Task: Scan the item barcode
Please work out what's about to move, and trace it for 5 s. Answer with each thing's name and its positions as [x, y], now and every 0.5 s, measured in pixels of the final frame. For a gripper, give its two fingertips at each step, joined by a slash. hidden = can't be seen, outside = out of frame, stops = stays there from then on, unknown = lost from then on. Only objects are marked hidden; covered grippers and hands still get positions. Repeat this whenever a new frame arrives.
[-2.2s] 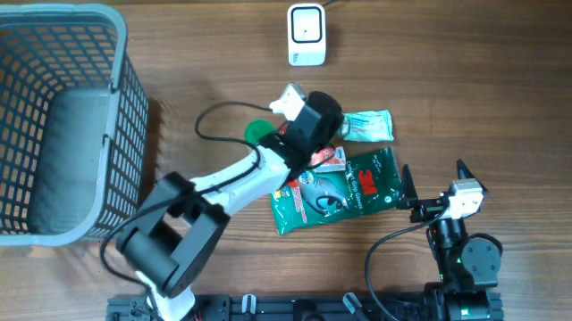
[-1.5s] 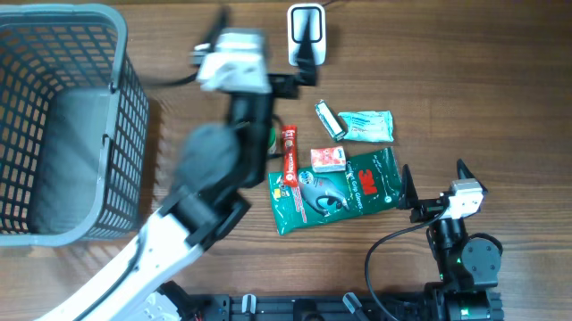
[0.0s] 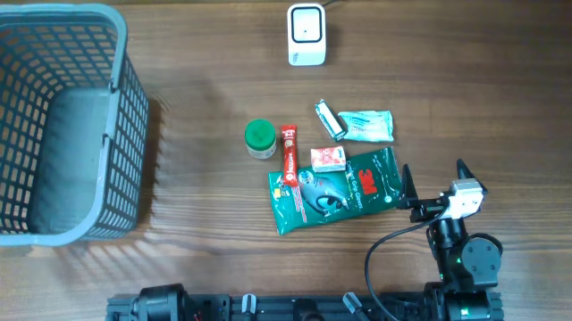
small green and white box: [330, 119] [330, 119] [330, 119] [330, 119] [330, 119] [330, 119] [330, 119] [324, 120] [320, 119] [328, 112] [334, 102]
robot's left gripper: outside [36, 272]/[139, 276] [148, 183]/[199, 188] [156, 198]/[204, 201] [163, 217]/[209, 218] stops
robot's right gripper: [406, 166]/[456, 160] [406, 166]/[456, 160] [406, 166]/[456, 160] [407, 164]/[453, 162] [390, 158]/[430, 148] [302, 119]/[336, 115] [314, 121]/[335, 112] [315, 134]/[321, 133] [302, 120]/[303, 123] [302, 118]/[304, 126] [337, 93]/[342, 96]

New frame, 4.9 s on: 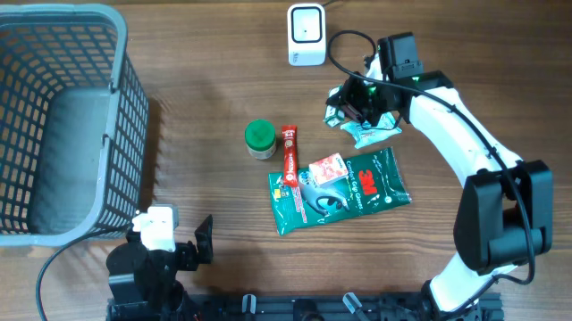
small green and white box: [335, 106] [332, 83] [328, 60] [372, 60] [561, 143] [563, 170] stops
light teal wipes packet: [371, 130] [371, 129] [371, 128] [371, 127] [371, 127] [371, 127] [371, 127] [360, 135] [346, 145] [348, 119] [340, 127]
robot's right gripper: [329, 102]/[334, 106] [338, 26]/[344, 29] [309, 5]/[314, 8] [369, 30]/[375, 34] outside [424, 71]/[448, 104] [378, 109]/[412, 131] [375, 141]/[376, 142] [363, 151]/[364, 153] [358, 128]/[358, 129] [362, 139]/[362, 139]

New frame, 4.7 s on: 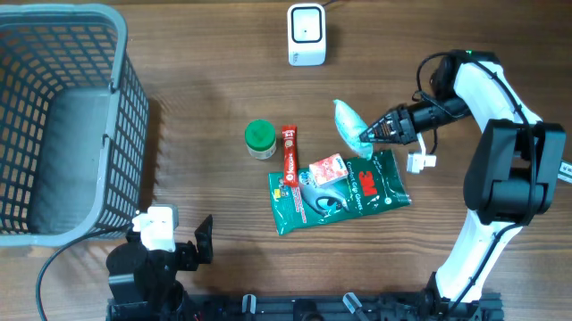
light teal wipes packet: [352, 129] [333, 125] [293, 92] [281, 41] [380, 19] [519, 108] [550, 134] hidden [551, 135] stops
robot's right gripper: [362, 137]/[362, 138] [361, 126]/[361, 127] [297, 91]/[298, 92] [298, 32]/[299, 33] [363, 17]/[363, 19] outside [557, 60]/[561, 108] [372, 113]/[415, 128] [355, 165]/[377, 184] [331, 167]/[348, 183] [335, 167]/[336, 168]

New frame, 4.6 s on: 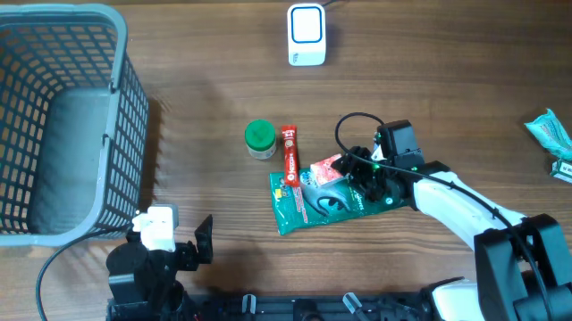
small red and white pack: [329, 169] [324, 169] [318, 169] [321, 126] [314, 46] [295, 17] [298, 22] [321, 24] [362, 22] hidden hidden
robot's right gripper: [334, 165]/[350, 182] [333, 169]/[333, 170] [324, 153]/[324, 151] [321, 128]/[321, 129] [316, 40]/[315, 42] [302, 38]/[301, 40] [304, 33]/[303, 35] [303, 36]/[303, 38] [512, 77]/[511, 79] [564, 78]/[563, 122] [296, 111]/[336, 115]

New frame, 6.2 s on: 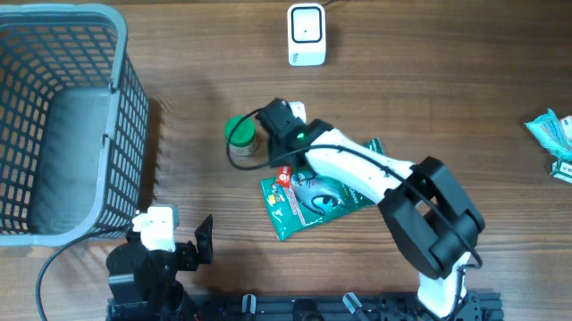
red Nescafe stick sachet: [287, 156] [278, 161] [268, 167] [264, 167] [279, 147] [292, 80] [298, 38] [405, 67] [474, 94] [527, 116] [527, 116]
robot's right gripper: [277, 151]/[300, 148] [294, 156]/[295, 156] [279, 189]/[279, 189] [254, 169]/[255, 170] [278, 144]/[278, 144] [291, 91]/[291, 91] [292, 25]/[292, 25] [355, 52]/[355, 52] [504, 90]/[524, 124] [249, 121]/[277, 93] [218, 137]/[239, 103]

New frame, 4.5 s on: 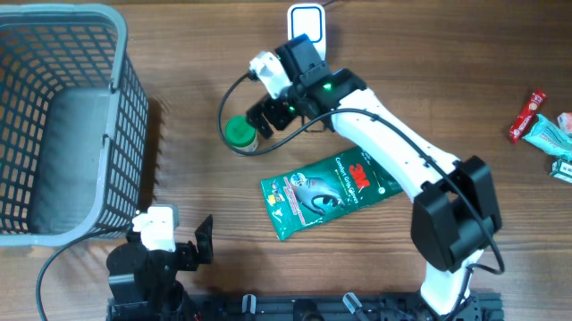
small jar with green lid: [240, 136] [240, 136] [245, 132] [254, 125] [255, 125] hidden [277, 134] stops
robot's right gripper: [249, 121]/[277, 93] [218, 137]/[239, 103] [233, 140]/[252, 116] [251, 136]/[284, 113] [230, 129]/[260, 104] [253, 136]/[274, 122] [262, 129]/[286, 118] [257, 115]/[300, 105] [252, 104]/[299, 110] [260, 124]/[302, 130] [261, 132]/[301, 134]

